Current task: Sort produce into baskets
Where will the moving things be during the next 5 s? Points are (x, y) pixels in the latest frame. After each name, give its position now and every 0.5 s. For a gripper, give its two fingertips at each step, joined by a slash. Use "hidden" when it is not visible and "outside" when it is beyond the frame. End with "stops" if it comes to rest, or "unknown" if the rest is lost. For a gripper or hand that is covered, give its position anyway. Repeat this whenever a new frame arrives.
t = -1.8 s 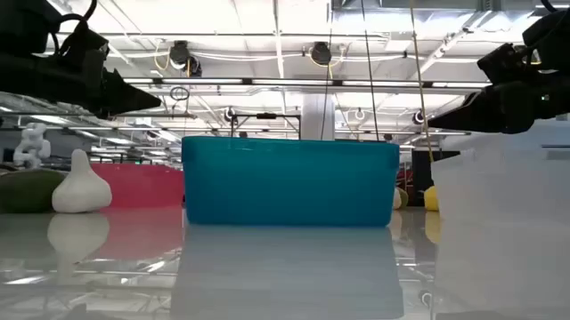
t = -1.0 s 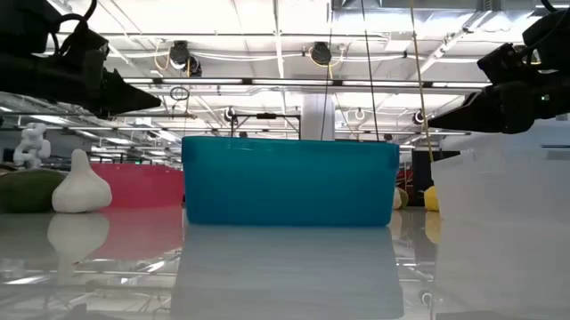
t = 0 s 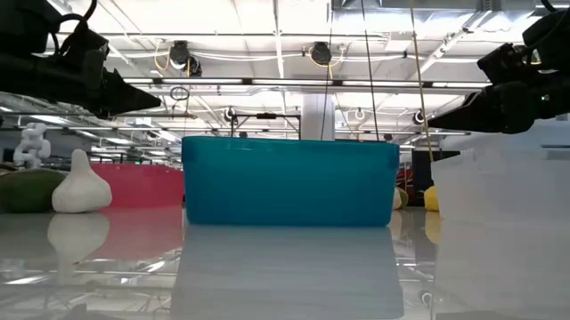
robot's left gripper: (160, 103)/(160, 103) (160, 103)/(160, 103) (160, 103)/(160, 103) (161, 102)/(161, 101) (159, 62)/(159, 61) (161, 38)/(160, 37) (158, 89)/(140, 75) (130, 141)/(85, 128) (129, 145)/(88, 136) (100, 166)/(54, 162) (89, 167)/(67, 164)
robot's right gripper: (428, 125)/(427, 125) (428, 125)/(427, 125) (428, 125)/(427, 125) (423, 102)/(424, 109) (420, 57)/(419, 67) (378, 46)/(377, 56) (312, 34)/(313, 43) (302, 42)/(303, 50) stops

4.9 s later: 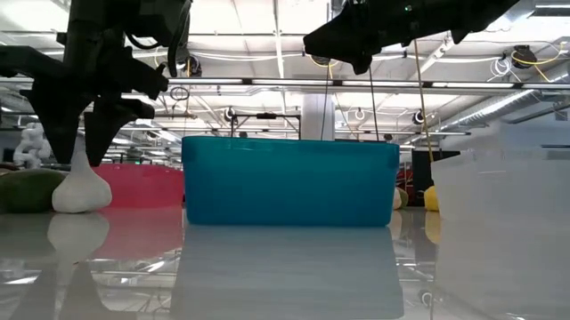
white garlic bulb: (81, 184) (88, 184) (113, 161) (142, 132) hidden hidden hidden hidden hidden hidden hidden
robot's left gripper: (91, 167)/(64, 164) (86, 166)/(83, 166) (140, 108)/(140, 108) (147, 103)/(147, 103) (145, 113)/(144, 114) (182, 108)/(181, 104) (238, 137)/(234, 138) (270, 170)/(260, 174) (269, 199)/(250, 208) (260, 203)/(250, 207) (229, 149)/(219, 150)
robot's right gripper: (302, 43)/(303, 50) (302, 43)/(303, 50) (302, 43)/(303, 50) (302, 42)/(303, 50) (302, 42)/(303, 50) (302, 42)/(303, 50) (302, 42)/(303, 50) (302, 44)/(303, 51) (305, 55)/(306, 61) stops

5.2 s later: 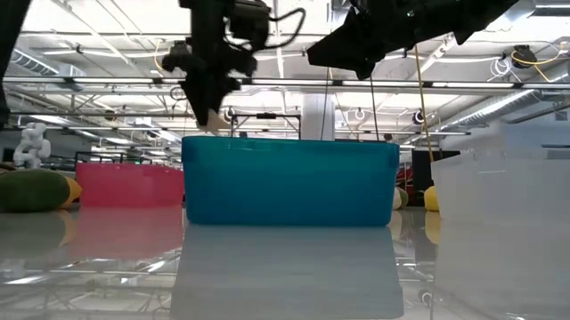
white garlic bulb: (213, 121) (140, 144) (133, 164) hidden hidden hidden hidden hidden hidden hidden hidden
white garlic bulb: (393, 198) (393, 198) (393, 198) (393, 198) (393, 198) (393, 198) (393, 198) (393, 198) hidden (267, 117) (212, 123)
robot's left gripper: (208, 126)/(201, 125) (136, 150)/(131, 148) (135, 158)/(127, 158) (135, 158)/(133, 155) (190, 115)/(184, 107) (206, 79)/(199, 67) (205, 72)/(192, 59) (204, 73)/(189, 60) (195, 102)/(188, 98) (178, 98)/(185, 101) (128, 96)/(146, 107)
robot's right gripper: (305, 56)/(306, 62) (310, 69)/(312, 76) (310, 69)/(311, 76) (333, 113)/(338, 115) (360, 128)/(365, 130) (377, 150)/(390, 154) (375, 186)/(394, 189) (378, 204)/(398, 205) (372, 194)/(383, 196) (283, 114)/(292, 122) (199, 116)/(208, 124)

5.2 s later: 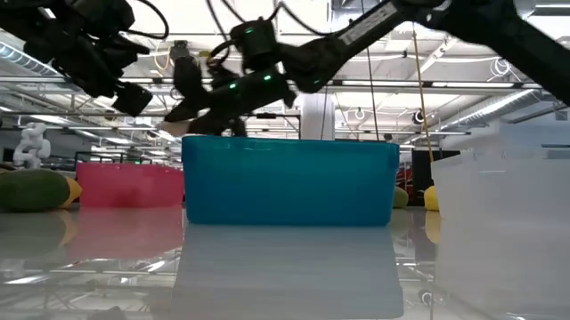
white garlic bulb: (175, 127) (148, 154) hidden hidden hidden hidden hidden hidden hidden hidden hidden
robot's left gripper: (115, 95)/(135, 108) (109, 97)/(130, 110) (119, 102)/(138, 114) (179, 107)/(187, 107) (190, 101)/(193, 96) (192, 106)/(194, 101) (206, 84)/(199, 72) (209, 93)/(200, 83) (212, 97)/(204, 88) stops
robot's right gripper: (166, 119)/(176, 128) (140, 143)/(157, 152) (169, 126)/(188, 136) (249, 83)/(265, 97) (350, 63)/(368, 77) (522, 6)/(541, 28) outside outside outside outside outside

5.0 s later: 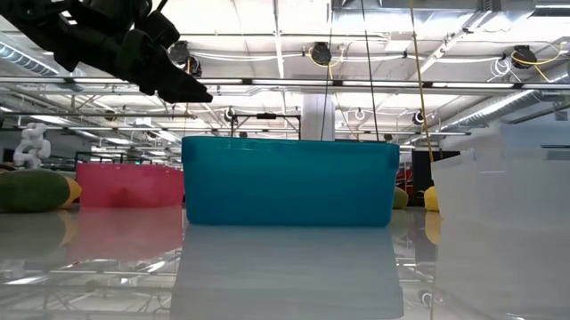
white garlic bulb: hidden hidden (411, 101) (303, 102) (199, 121) hidden hidden hidden hidden hidden hidden
robot's left gripper: (212, 99)/(205, 91) (209, 107)/(205, 101) (205, 113)/(204, 110) (185, 102)/(195, 107) (165, 104)/(180, 108) (165, 107)/(179, 110) (169, 108)/(182, 110) (172, 114)/(184, 114) (181, 77)/(162, 54) (94, 32)/outside (15, 115)/outside
robot's right gripper: outside outside (428, 101)/(441, 123) (281, 92)/(287, 104) (188, 114)/(196, 121) (138, 140)/(148, 146) (138, 149)/(156, 157) (210, 141)/(223, 148) (261, 125)/(265, 134) (234, 82)/(244, 81) (231, 74)/(245, 71)

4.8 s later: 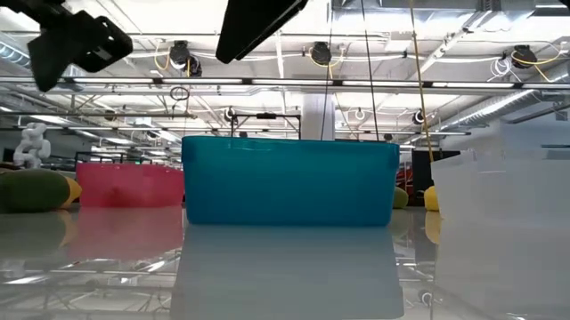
white garlic bulb: hidden hidden hidden (9, 185) (61, 137) (145, 111) (136, 148) hidden hidden hidden hidden
robot's left gripper: (41, 89)/outside (3, 169)/outside outside outside (93, 125)/(67, 120) (135, 114)/(132, 116) (123, 149)/(126, 152) (127, 148)/(133, 153) (150, 99)/(144, 75) outside outside
robot's right gripper: (223, 62)/(235, 60) (246, 86)/(263, 84) (205, 13)/(238, 39) (206, 10)/(240, 38) (207, 11)/(241, 38) (201, 17)/(239, 37) (216, 45)/(242, 48) (257, 109)/(263, 93) (305, 40)/(318, 40) (282, 14)/(301, 18) (269, 5)/(291, 13)

